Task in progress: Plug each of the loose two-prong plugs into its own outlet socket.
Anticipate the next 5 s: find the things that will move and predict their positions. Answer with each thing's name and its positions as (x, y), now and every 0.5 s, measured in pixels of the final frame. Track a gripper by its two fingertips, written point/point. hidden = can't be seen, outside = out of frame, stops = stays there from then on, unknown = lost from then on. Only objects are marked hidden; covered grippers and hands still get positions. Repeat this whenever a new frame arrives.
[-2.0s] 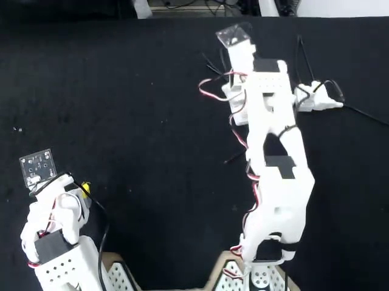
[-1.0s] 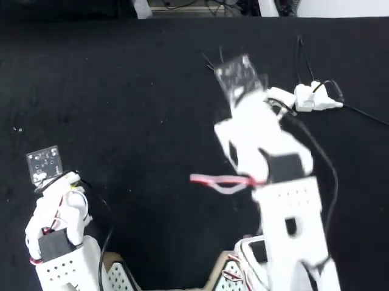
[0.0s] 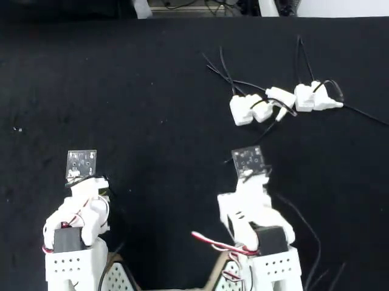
right gripper: (239, 186)/(229, 189) (248, 188)/(238, 189) (253, 187)/(244, 188) stops

